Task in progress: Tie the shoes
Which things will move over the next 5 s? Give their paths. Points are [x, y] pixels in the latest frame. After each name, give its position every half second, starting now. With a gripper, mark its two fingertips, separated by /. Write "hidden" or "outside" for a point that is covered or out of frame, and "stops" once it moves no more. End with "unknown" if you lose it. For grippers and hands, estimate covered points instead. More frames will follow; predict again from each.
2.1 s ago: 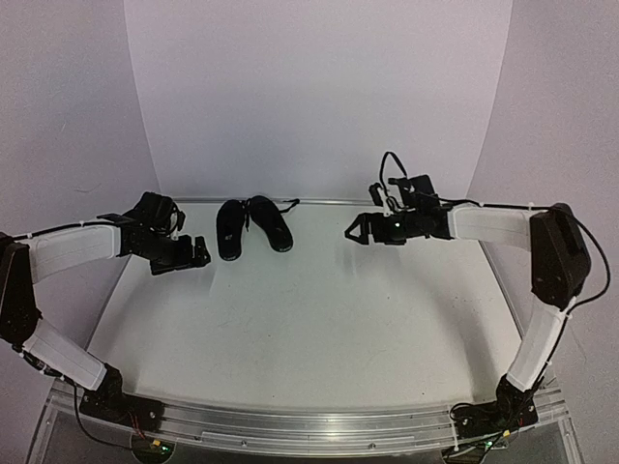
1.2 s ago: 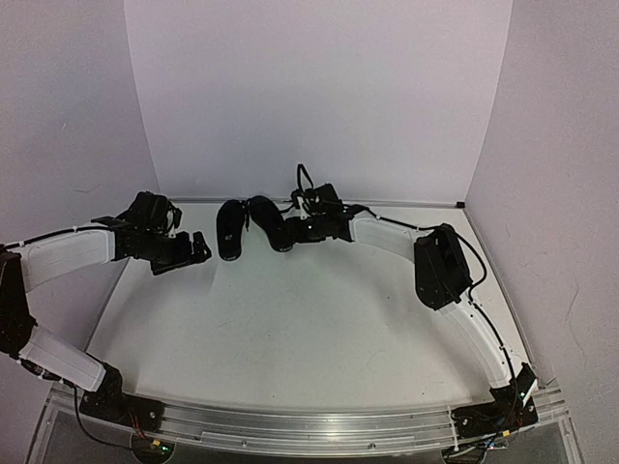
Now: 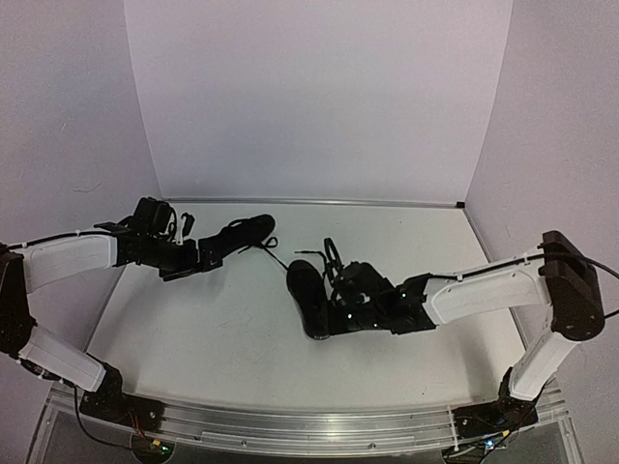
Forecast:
black lace-up shoe: [309, 298] [308, 304] [308, 304] [308, 304] [308, 304] [308, 304] [308, 304] [307, 304] [307, 304] [312, 321] [313, 327]
black lace-up shoe: [236, 238] [239, 242] [239, 242] [229, 241] [192, 239] stops
left gripper: [222, 265]/[214, 245] [233, 269]/[222, 247] [237, 247]/[243, 234] [223, 252]/[228, 247] [193, 242]/[196, 238] [206, 233]/[211, 218] [268, 280]/[255, 259] [291, 282]/[277, 265] [295, 282]/[289, 273] [304, 298]/[299, 290] [288, 291]/[280, 278]
right gripper: [318, 324]/[320, 316] [314, 298]/[324, 278] [301, 302]/[311, 283] [300, 311]/[306, 296] [302, 311]/[308, 295] [311, 306]/[322, 287] [333, 280]/[346, 263] [322, 299]/[330, 278] [320, 302]/[328, 284] [329, 319]/[336, 300] [339, 278]/[349, 262]

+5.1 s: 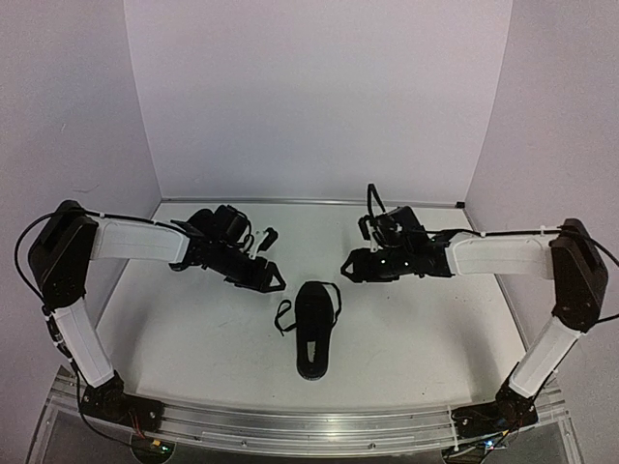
left gripper: [285, 289]/[278, 276] [278, 290]/[271, 278] [270, 300]/[264, 287] [268, 309]/[262, 296] [277, 328]/[277, 316] [279, 328]/[279, 323] [258, 310]/[258, 306] [227, 286]/[228, 282] [211, 273]/[211, 269] [225, 281]/[225, 276] [240, 286]/[239, 281]
right gripper: [340, 272]/[351, 256] [338, 295]/[334, 282] [339, 293]/[336, 287] [367, 294]/[365, 290] [377, 293]/[375, 288] [377, 293]/[375, 288] [385, 293]/[383, 288] [395, 292]/[394, 287] [382, 266]/[382, 261] [297, 279]/[298, 273] [257, 301]/[259, 293]

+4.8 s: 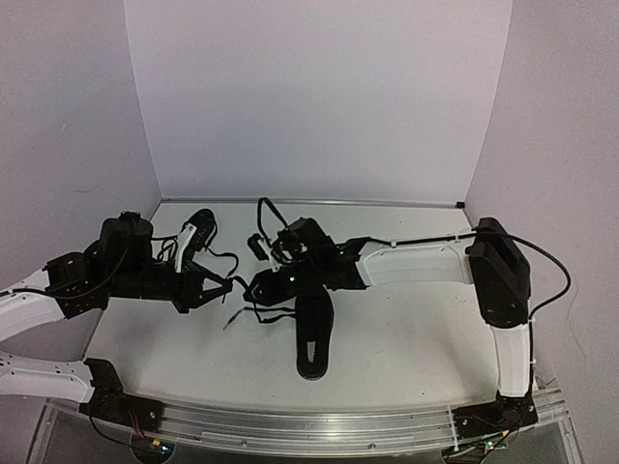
left gripper: [232, 287]/[231, 282] [252, 284]/[251, 280] [273, 281]/[271, 277] [282, 281]/[280, 277] [302, 282]/[300, 278] [318, 291]/[316, 287] [321, 305]/[319, 301] [314, 311]/[313, 307] [312, 323]/[311, 319] stops
right gripper: [244, 299]/[246, 292] [278, 304]/[279, 294] [311, 308]/[311, 297] [318, 315]/[316, 300] [328, 315]/[327, 296] [330, 314]/[329, 294] [330, 313]/[329, 295] [330, 313]/[329, 295] [330, 317]/[331, 306] [324, 337]/[325, 323] [320, 346]/[321, 330]

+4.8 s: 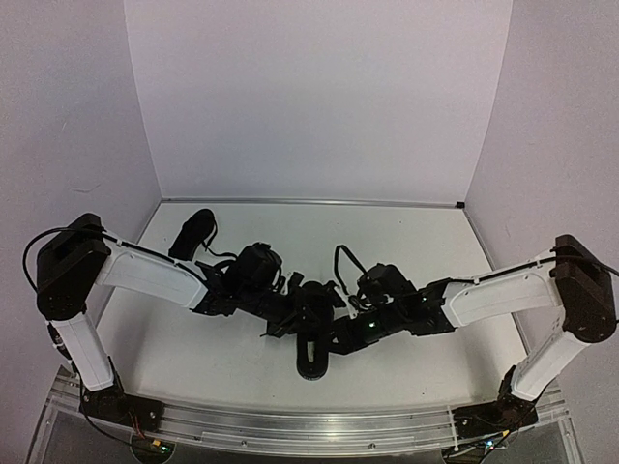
left gripper: [317, 324]/[316, 320] [317, 325]/[316, 321] [315, 328]/[314, 318] [289, 316]/[284, 303] [269, 318]/[265, 304] [267, 338]/[268, 327] [271, 334]/[273, 326] [259, 299]/[260, 294] [242, 282]/[242, 278] [227, 285]/[227, 281] [218, 296]/[219, 292]
right gripper: [321, 348]/[322, 332] [317, 342]/[319, 328] [316, 337]/[317, 331] [321, 336]/[322, 332] [324, 335]/[325, 332] [324, 335]/[325, 331] [327, 334]/[328, 330] [337, 332]/[338, 327] [351, 333]/[352, 328] [397, 327]/[399, 320] [441, 325]/[444, 318]

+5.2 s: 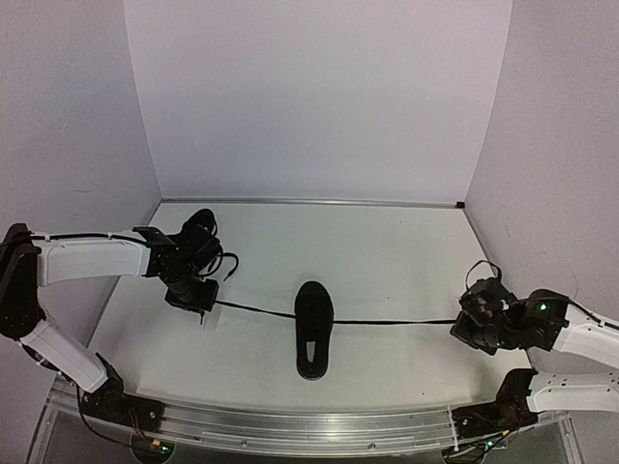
left gripper: [214, 304]/[215, 301] [212, 313]/[213, 309] [223, 318]/[225, 315] [229, 327]/[232, 317] [226, 299]/[232, 285] [250, 262]/[238, 244] [278, 320]/[266, 305] [277, 332]/[271, 316] [276, 329]/[272, 318] [276, 327]/[274, 321] [277, 324]/[275, 321]
right gripper: [452, 330]/[455, 323] [461, 329]/[463, 323] [435, 334]/[436, 328] [414, 337]/[418, 326] [397, 323]/[394, 308] [370, 306]/[384, 287] [361, 302]/[378, 283] [361, 304]/[379, 286] [361, 305]/[379, 286] [360, 306]/[378, 287] [359, 309]/[376, 290]

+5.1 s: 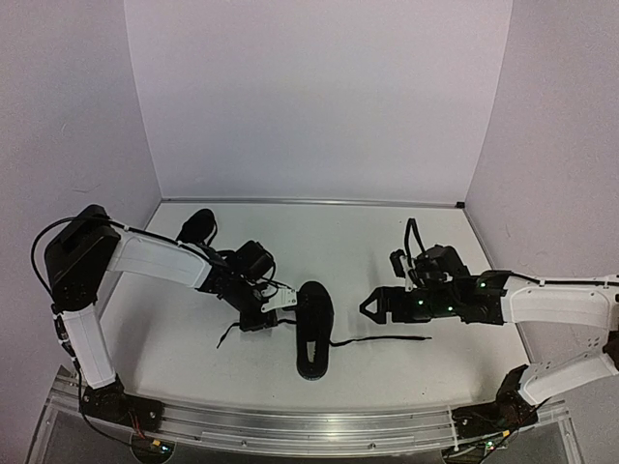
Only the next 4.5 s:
left gripper: [277, 324]/[276, 321] [296, 302]/[295, 298] [307, 297]/[306, 293] [307, 297]/[306, 293] [306, 298]/[305, 294] [303, 299]/[301, 290] [300, 303]/[298, 286] [310, 312]/[309, 296] [315, 313]/[314, 303] [315, 309]/[314, 305]
right gripper: [359, 309]/[375, 290] [348, 302]/[364, 282] [330, 299]/[342, 282] [317, 300]/[321, 288] [312, 299]/[314, 293] [313, 296]/[314, 292] [314, 293]/[315, 289] [317, 293]/[318, 289] [324, 292]/[329, 285] [345, 291]/[360, 274]

